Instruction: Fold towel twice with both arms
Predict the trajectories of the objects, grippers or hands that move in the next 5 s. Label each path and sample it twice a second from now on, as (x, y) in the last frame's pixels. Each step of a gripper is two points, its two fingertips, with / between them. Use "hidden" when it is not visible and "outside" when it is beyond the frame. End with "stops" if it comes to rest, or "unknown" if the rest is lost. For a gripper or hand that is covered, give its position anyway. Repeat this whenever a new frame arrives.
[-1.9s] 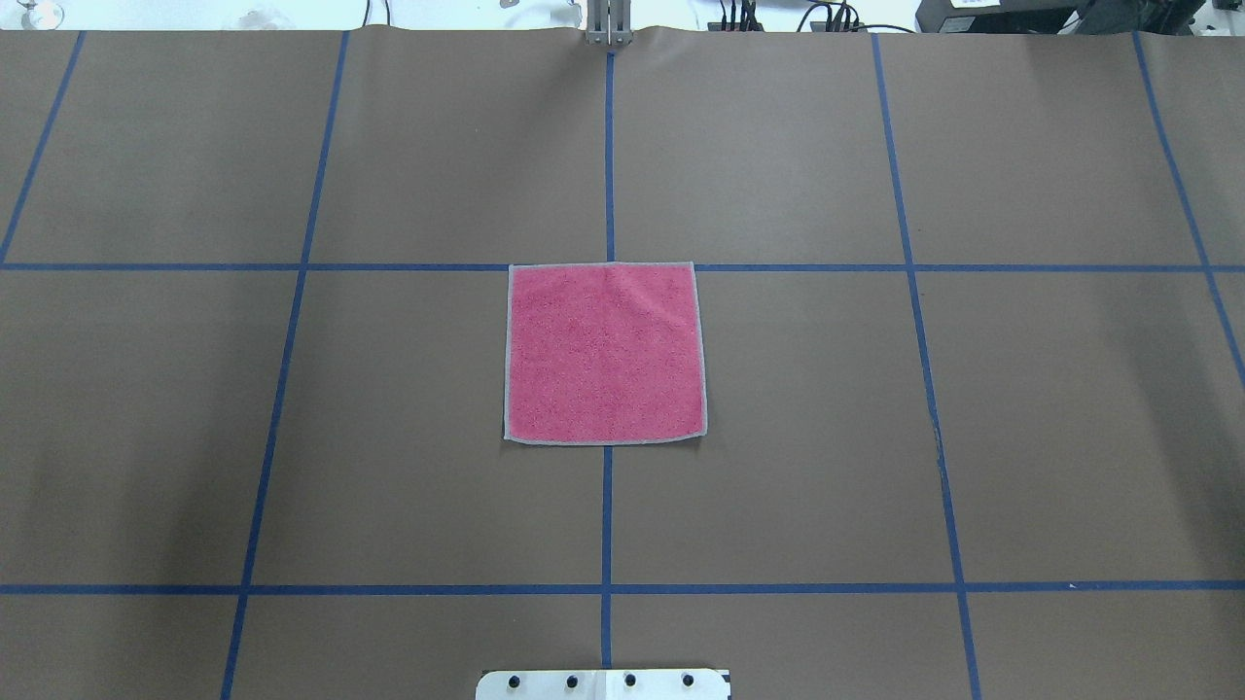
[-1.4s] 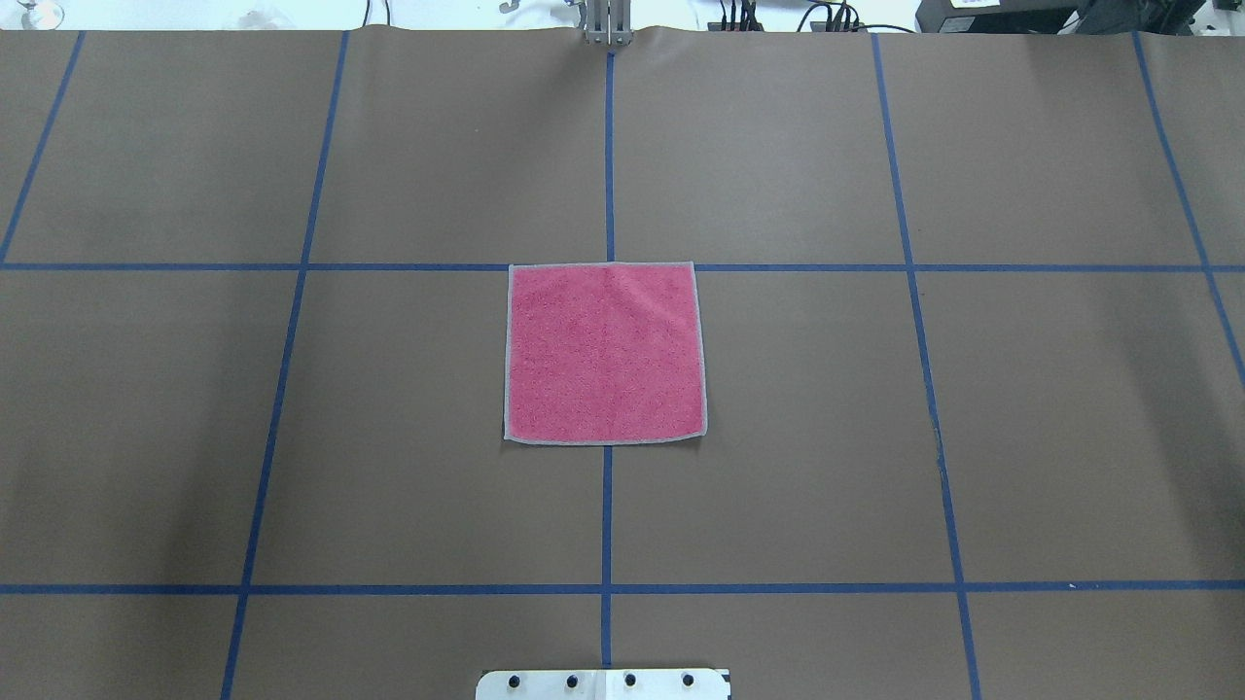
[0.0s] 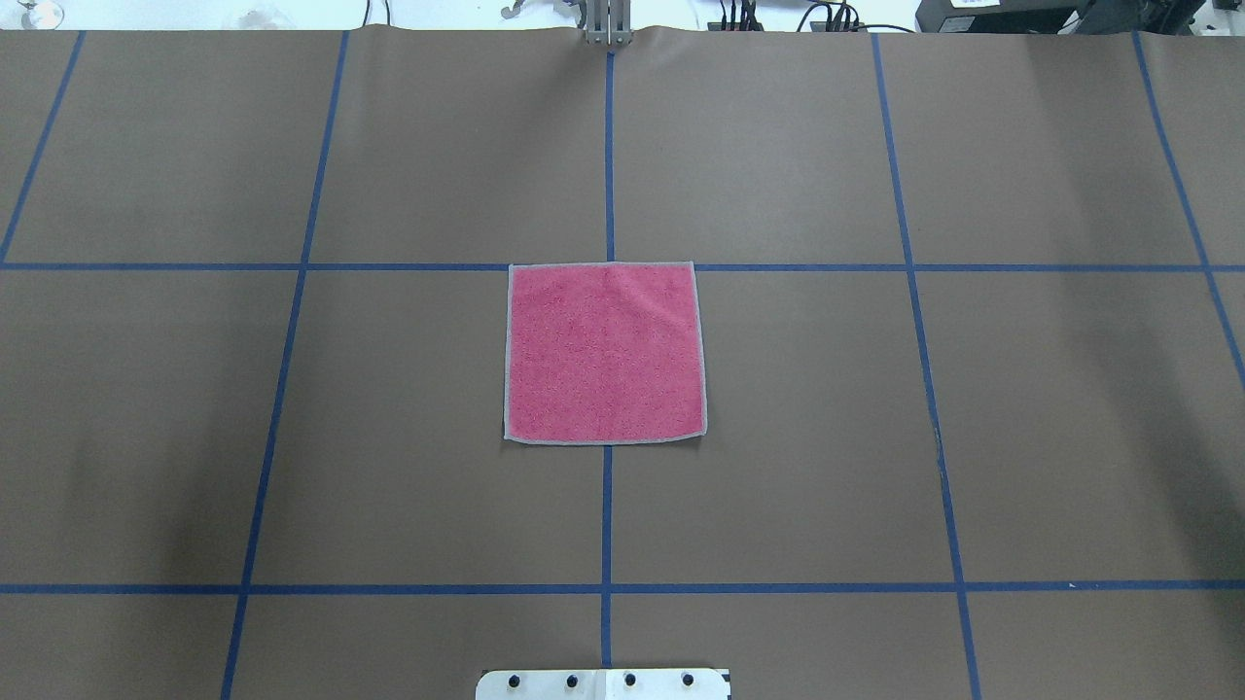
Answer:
robot's left gripper: outside (88, 288)/(156, 257) (265, 326)/(332, 290) (381, 381)/(445, 345) (436, 412)/(499, 373) (444, 418)/(510, 377) stops
robot's right gripper: (1206, 311)/outside (987, 308)/(1051, 325) (814, 327)/(879, 355) (699, 377)/(760, 411) (679, 402)/(735, 437) (675, 411)/(725, 443) (681, 419)/(718, 444) (683, 425)/(712, 445) (689, 427)/(710, 442) (692, 424)/(710, 437) (698, 422)/(708, 430)

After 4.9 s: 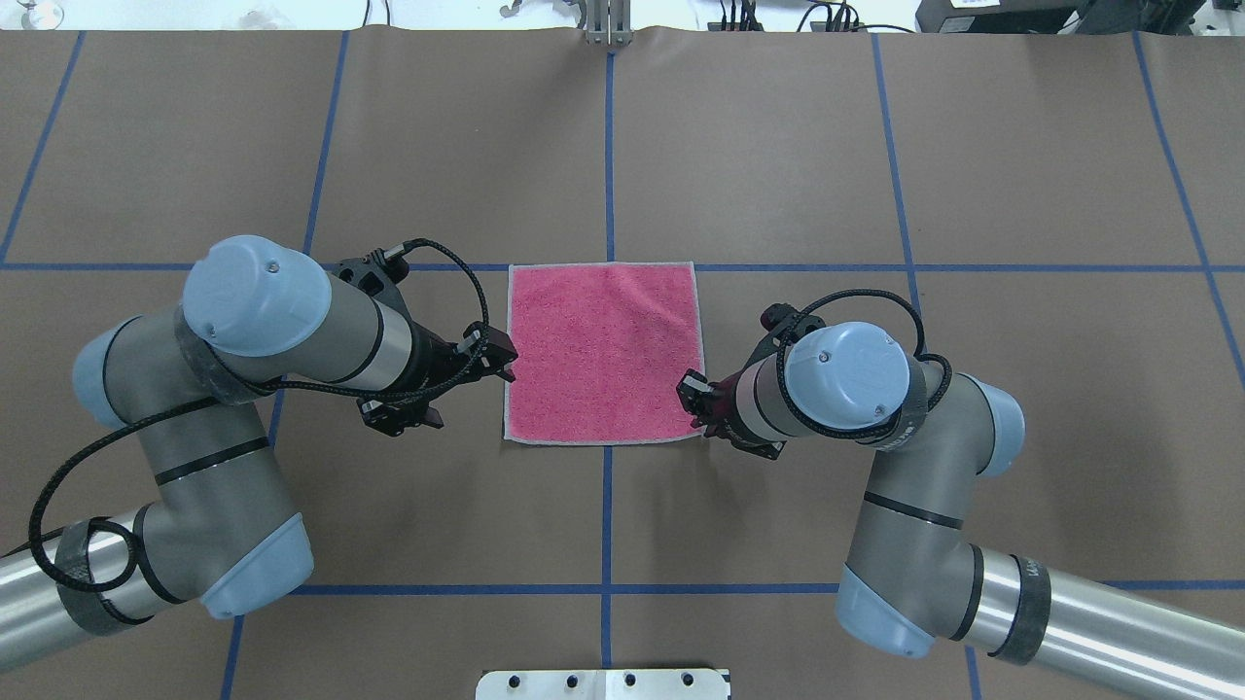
robot's left gripper: (443, 419)/(508, 377) (444, 417)/(510, 375) (444, 416)/(510, 374) (441, 416)/(505, 373) (458, 440)/(515, 404) (496, 438)/(515, 427) (502, 437)/(509, 433) (504, 445)/(517, 437) (507, 446)/(517, 439) (512, 448)/(513, 448) (520, 460)/(520, 460)

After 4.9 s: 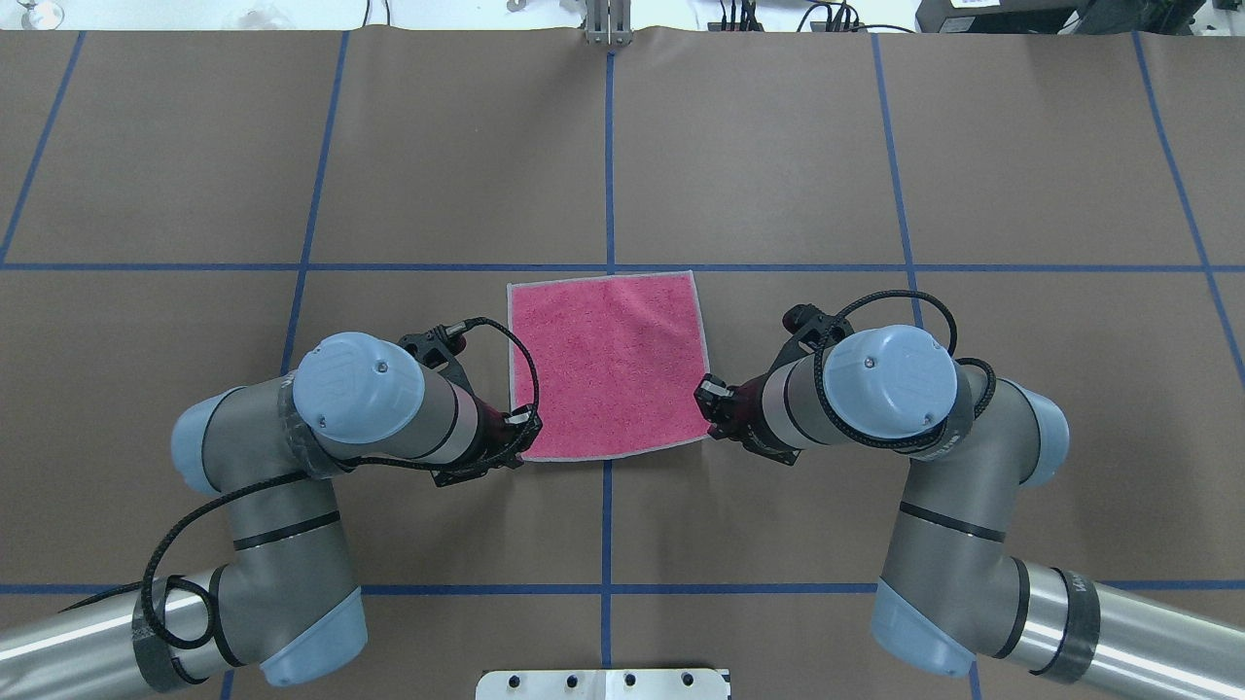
pink and grey towel: (611, 367) (614, 382) (623, 401) (626, 412) (626, 408) (624, 386) (624, 379) (624, 371) (624, 369) stops
robot's left gripper: (517, 460)/(517, 459) (528, 459)/(528, 459) (531, 475)/(532, 475) (534, 491)/(535, 491) (532, 453)/(532, 452) (539, 403)/(539, 403) (537, 374)/(537, 373) (537, 352)/(538, 352) (536, 339)/(536, 339) (532, 330)/(532, 329) (528, 331)/(528, 331)
robot's right gripper: (715, 430)/(715, 430) (715, 444)/(715, 444) (723, 469)/(723, 469) (726, 482)/(726, 482) (724, 468)/(724, 468) (719, 414)/(719, 414) (715, 359)/(715, 359) (715, 348)/(715, 348) (716, 350)/(716, 350) (709, 334)/(709, 334) (714, 323)/(714, 323)

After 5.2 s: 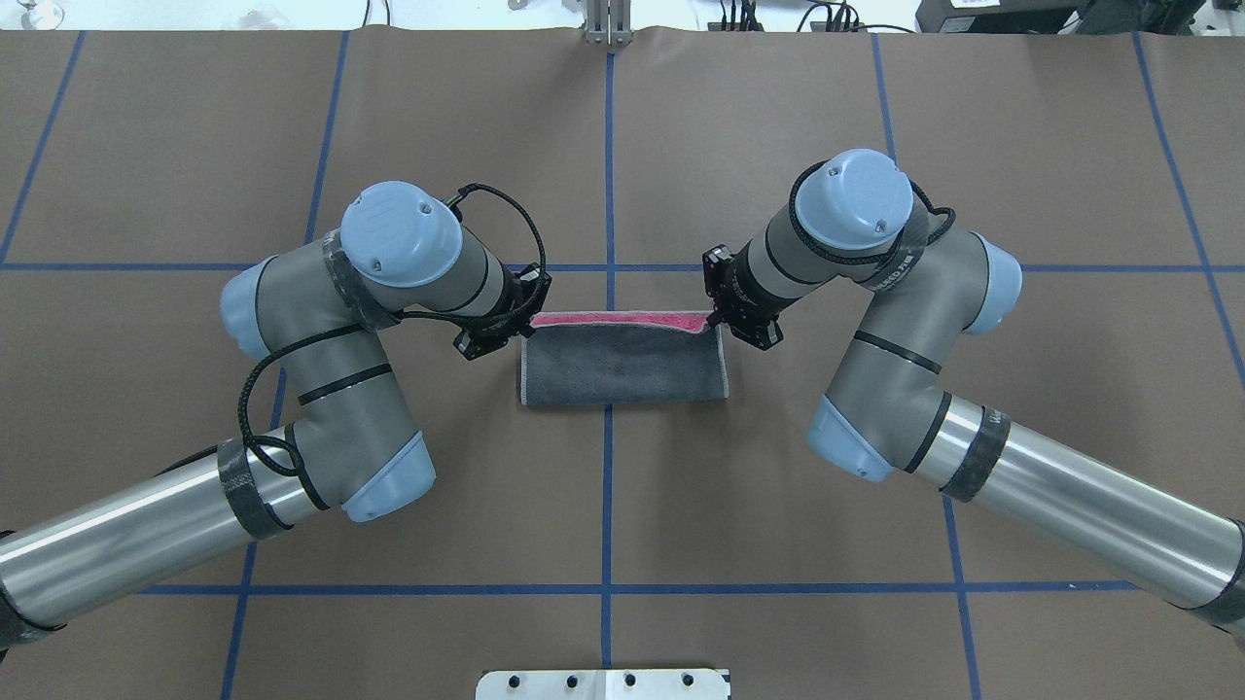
robot's left gripper: (527, 331)/(527, 331) (527, 327)/(527, 327) (524, 314)/(525, 314) (530, 302)/(531, 302) (526, 301)/(527, 300) (525, 300)/(526, 299) (512, 298)/(539, 270) (509, 277)/(538, 244) stops
robot's right gripper: (715, 322)/(715, 322) (713, 319)/(713, 319) (712, 319)/(712, 319) (712, 318)/(712, 318) (712, 318)/(712, 318) (713, 317)/(713, 318) (702, 297)/(724, 331) (702, 283)/(736, 346) (709, 320)/(735, 386) (702, 357)/(728, 422) (704, 377)/(728, 436)

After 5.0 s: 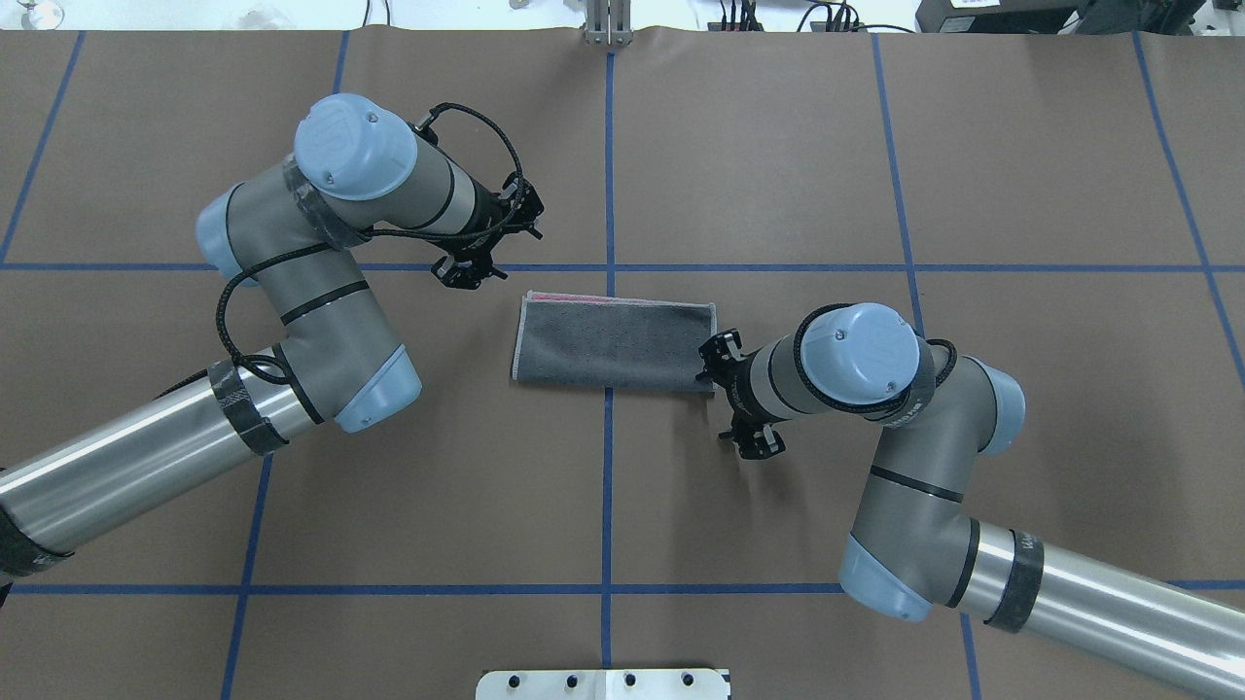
pink and grey towel: (615, 342) (615, 342) (616, 344) (619, 348) (623, 348) (627, 377) (630, 422) (621, 455) stops
robot's left gripper: (503, 273)/(535, 237) (502, 275)/(534, 238) (501, 275)/(533, 239) (499, 277)/(531, 240) (499, 277)/(531, 240) (502, 274)/(534, 238) (505, 273)/(537, 236) (509, 281)/(542, 243) (512, 330)/(544, 297) (527, 377)/(552, 355) (536, 396)/(557, 377)
robot's right gripper: (704, 378)/(727, 435) (704, 381)/(724, 431) (703, 379)/(721, 425) (710, 399)/(710, 399) (707, 391)/(707, 391) (714, 411)/(714, 411) (677, 492)/(677, 492) (642, 512)/(644, 516) (670, 386)/(689, 438) (693, 323)/(724, 399) (695, 320)/(725, 396)

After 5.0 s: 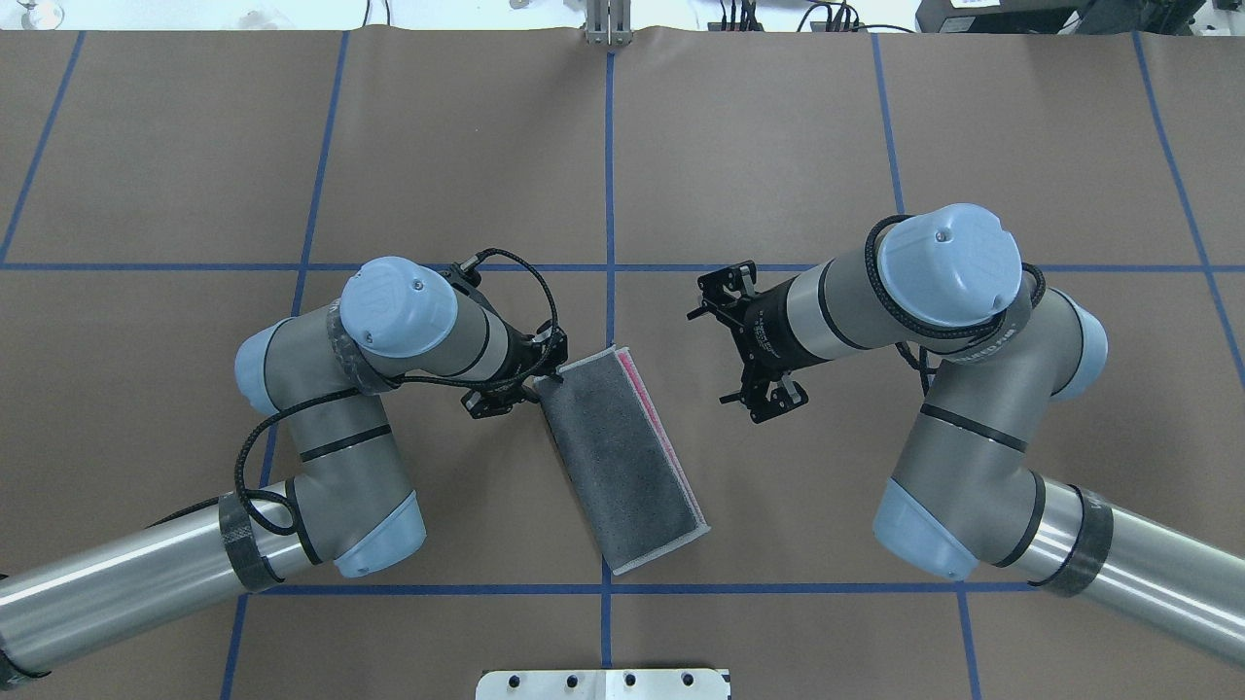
pink and grey towel: (621, 459) (624, 457) (617, 438) (606, 394) (603, 354) (603, 354) (603, 354) (603, 354) (604, 354) (605, 355) (603, 372)
robot's left gripper: (536, 396)/(557, 377) (549, 387)/(550, 386) (559, 349)/(560, 348) (591, 275)/(592, 275) (567, 258)/(595, 233) (505, 333)/(551, 284) (521, 416)/(560, 375) (538, 449)/(572, 419) (551, 440)/(567, 427) (561, 431)/(562, 430) (569, 439)/(569, 438)
robot's right gripper: (695, 320)/(725, 396) (696, 319)/(726, 395) (702, 308)/(732, 384) (714, 296)/(745, 369) (720, 286)/(751, 359) (722, 273)/(753, 346) (724, 269)/(756, 342) (724, 269)/(757, 342) stops

